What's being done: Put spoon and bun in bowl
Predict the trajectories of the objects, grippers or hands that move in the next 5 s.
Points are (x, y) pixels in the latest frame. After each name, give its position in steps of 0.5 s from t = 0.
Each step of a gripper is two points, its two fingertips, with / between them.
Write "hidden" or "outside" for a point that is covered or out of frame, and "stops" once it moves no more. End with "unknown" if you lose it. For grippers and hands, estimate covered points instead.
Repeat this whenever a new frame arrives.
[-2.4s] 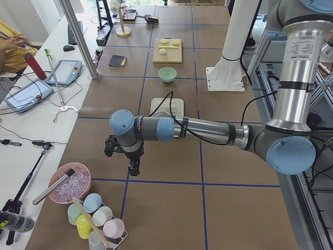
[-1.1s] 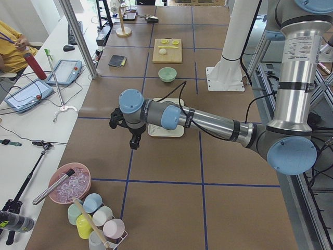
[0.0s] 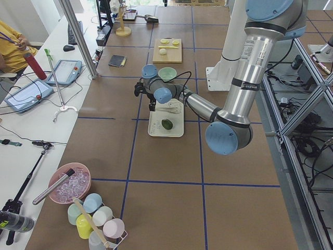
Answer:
white spoon: (170, 109) (170, 109) (170, 109) (170, 109) (168, 101) (165, 89) (164, 79) (163, 73) (164, 75) stops
robot's left gripper: (154, 111)/(157, 100) (157, 111)/(160, 102) (161, 112)/(164, 105) (162, 112)/(164, 107) (163, 109)/(164, 108) (160, 89)/(161, 87) (158, 75)/(157, 73) (161, 76)/(160, 74) (164, 76)/(161, 69) (159, 81)/(158, 70) (156, 83)/(157, 73)
robot's right gripper: (167, 8)/(165, 4) (167, 8)/(165, 4) (167, 9)/(165, 5) (167, 9)/(166, 5) (167, 9)/(166, 5) (167, 9)/(165, 6) (167, 12)/(166, 8) (167, 14)/(167, 11) (167, 20)/(167, 17) (161, 36)/(162, 32) (161, 50)/(163, 44)

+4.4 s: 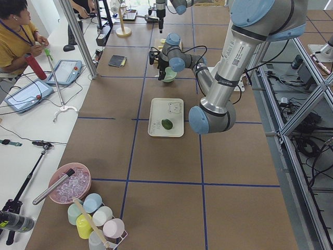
robot's left gripper: (159, 80)/(159, 70) (156, 83)/(157, 73) (156, 83)/(157, 73) (156, 84)/(157, 73) (156, 84)/(157, 73) (156, 84)/(157, 74) (156, 83)/(157, 73) (153, 85)/(155, 74) stops
robot's right gripper: (162, 34)/(163, 30) (161, 49)/(162, 44) (162, 52)/(163, 47) (163, 54)/(164, 48) (164, 55)/(165, 50) (164, 55)/(164, 52) (161, 54)/(161, 52) (163, 61)/(163, 59) (163, 68)/(164, 66) (167, 72)/(168, 70) (167, 72)/(169, 67)

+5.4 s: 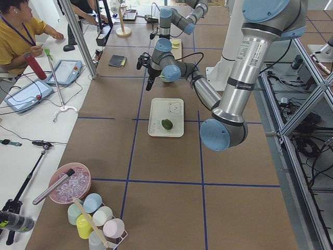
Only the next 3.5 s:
robot's left gripper: (147, 90)/(151, 80) (136, 106)/(143, 95) (122, 137)/(133, 124) (122, 152)/(131, 136) (138, 166)/(144, 150) (137, 174)/(144, 157) (144, 179)/(150, 162) (147, 181)/(152, 163)
robot's right gripper: (162, 61)/(165, 57) (155, 39)/(157, 35) (157, 17)/(157, 12) (163, 6)/(163, 2) stops

